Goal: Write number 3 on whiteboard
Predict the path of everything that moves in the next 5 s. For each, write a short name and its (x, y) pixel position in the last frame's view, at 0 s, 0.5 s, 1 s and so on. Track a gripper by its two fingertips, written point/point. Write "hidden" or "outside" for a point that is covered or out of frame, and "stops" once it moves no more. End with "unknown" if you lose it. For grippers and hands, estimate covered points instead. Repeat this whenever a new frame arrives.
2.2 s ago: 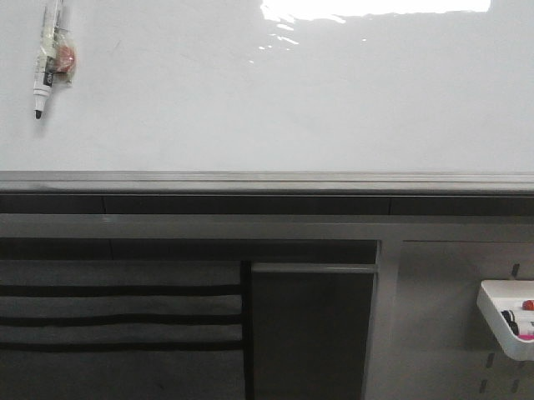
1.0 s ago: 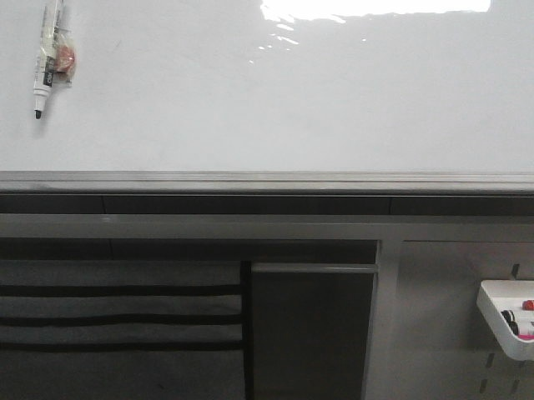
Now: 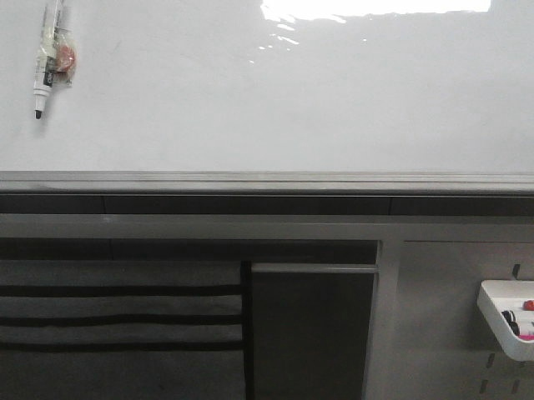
whiteboard marker with taped red magnet: (48, 53) (48, 53) (48, 53) (48, 53) (48, 53) (48, 53) (49, 54) (49, 55) (51, 44) (93, 46) (135, 49)
left gripper: outside outside outside outside outside (25, 86)/(27, 41) (62, 91)/(64, 47) (59, 95)/(71, 56) (23, 107)/(12, 64) (55, 123)/(47, 70) (87, 138)/(83, 76)

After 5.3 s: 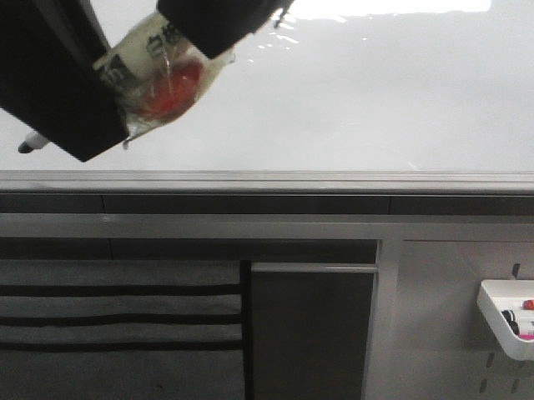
whiteboard marker with taped red magnet: (160, 50) (159, 51) (238, 8) (481, 15) (412, 15) (341, 14) (350, 28) (322, 66) (278, 79) (191, 7) (188, 7)
left gripper: (106, 148)/(104, 79) (105, 150)/(103, 81) outside outside outside outside outside outside outside (50, 63)/(69, 17) (171, 101)/(174, 54)
right gripper: (207, 52)/(169, 15) (214, 51)/(177, 14) outside outside outside (341, 7)/(321, 2) (379, 21)/(356, 15) (347, 60)/(326, 54) (322, 91)/(301, 86) outside outside

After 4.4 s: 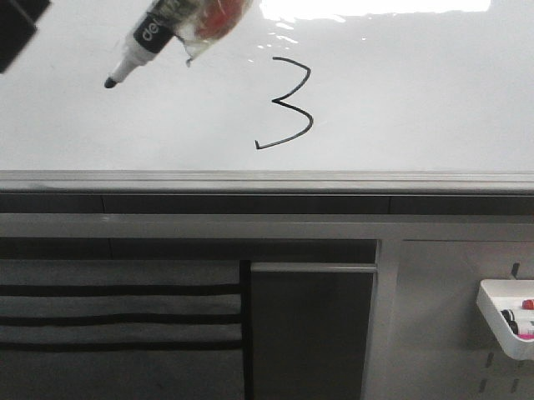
whiteboard marker with taped red magnet: (191, 7) (192, 7) (173, 10) (154, 14) (86, 44) (70, 52) stops
left gripper: (18, 52)/(40, 7) (172, 104)/(177, 55) (159, 89)/(158, 49) (145, 73)/(138, 43) (91, 91)/(94, 46) (86, 95)/(84, 45) outside outside outside outside outside

